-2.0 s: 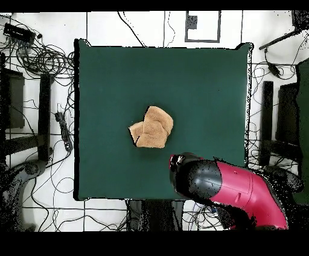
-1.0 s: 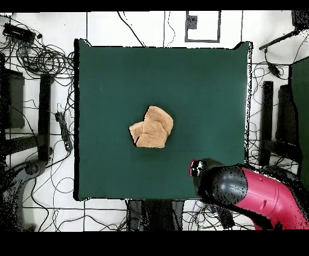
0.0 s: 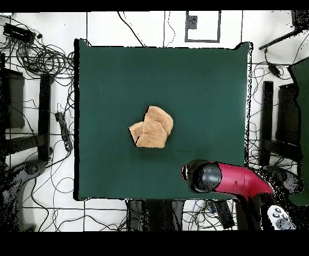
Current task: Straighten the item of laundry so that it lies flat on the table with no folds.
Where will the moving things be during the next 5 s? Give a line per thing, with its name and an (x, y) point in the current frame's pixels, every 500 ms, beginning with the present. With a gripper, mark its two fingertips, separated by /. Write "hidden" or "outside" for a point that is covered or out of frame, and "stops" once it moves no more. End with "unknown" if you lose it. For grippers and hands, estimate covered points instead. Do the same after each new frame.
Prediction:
orange towel: (153, 128) (153, 128) (153, 128) (153, 128) (154, 126) (154, 124) (153, 122) (154, 121) (155, 118) (154, 114) (154, 113)
gripper: (188, 171)/(198, 171) (180, 173)/(189, 173) (170, 170)/(179, 169) (166, 159)/(175, 158) (164, 151)/(173, 150) (152, 149)/(161, 149) (148, 147)/(157, 147) (150, 141)/(159, 141) (156, 133)/(165, 133) (155, 118)/(165, 119) (152, 115)/(162, 116)

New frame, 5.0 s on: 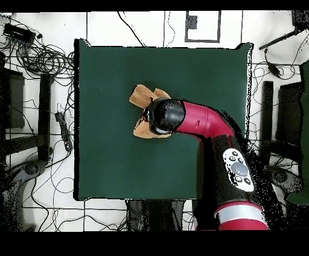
orange towel: (154, 113) (155, 113) (155, 114) (156, 115) (156, 116) (157, 118) (157, 119) stops
gripper: (152, 115)/(162, 116) (154, 131)/(163, 133) (157, 135)/(166, 137) (156, 136)/(164, 139) (156, 138)/(164, 143) (157, 138)/(164, 143) (156, 154)/(163, 159) (155, 159)/(164, 164) (164, 143)/(173, 148) (167, 137)/(175, 142) (161, 142)/(169, 146)

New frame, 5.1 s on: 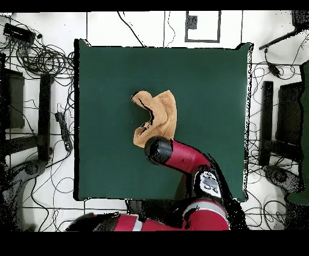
orange towel: (156, 120) (156, 121) (156, 121) (156, 121) (157, 122) (162, 125) (171, 128) (179, 129) (182, 128) (184, 126) (188, 121)
gripper: (159, 144)/(167, 148) (158, 145)/(166, 149) (160, 146)/(161, 146) (160, 146)/(161, 146) (163, 147)/(163, 147) (179, 152)/(180, 153) (193, 156)/(194, 156) (204, 152)/(205, 153) (211, 147)/(212, 148) (215, 144)/(215, 145) (221, 135)/(222, 135)

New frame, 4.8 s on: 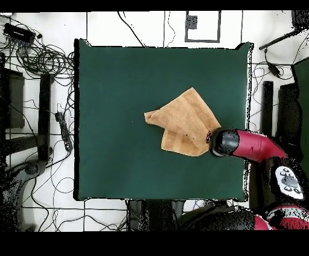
orange towel: (186, 123) (189, 118) (191, 113) stops
gripper: (217, 140)/(218, 140) (224, 128)/(225, 128) (227, 117)/(228, 118) (223, 113)/(234, 114) (223, 116)/(233, 117) (213, 133)/(223, 135) (205, 136)/(215, 138) (196, 137)/(205, 139) (188, 143)/(197, 145) (187, 143)/(196, 146) (185, 144)/(194, 147)

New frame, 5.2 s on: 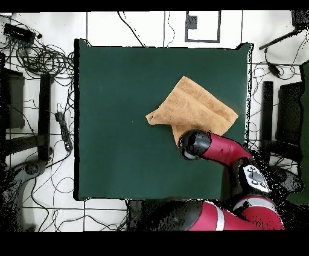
gripper: (185, 144)/(193, 147) (184, 143)/(192, 146) (179, 134)/(188, 137) (180, 134)/(189, 138) (176, 137)/(184, 141) (175, 138)/(184, 142) (176, 139)/(184, 142) (177, 148)/(185, 152) (176, 154)/(184, 158) stops

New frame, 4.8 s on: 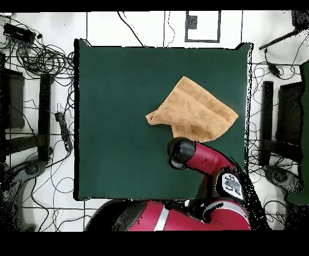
gripper: (177, 154)/(185, 158) (178, 151)/(186, 156) (179, 151)/(188, 156) (183, 151)/(192, 155) (186, 148)/(194, 153) (188, 142)/(196, 147) (186, 140)/(194, 145) (183, 142)/(190, 148) (182, 141)/(189, 147) (177, 138)/(185, 143) (177, 138)/(185, 143)

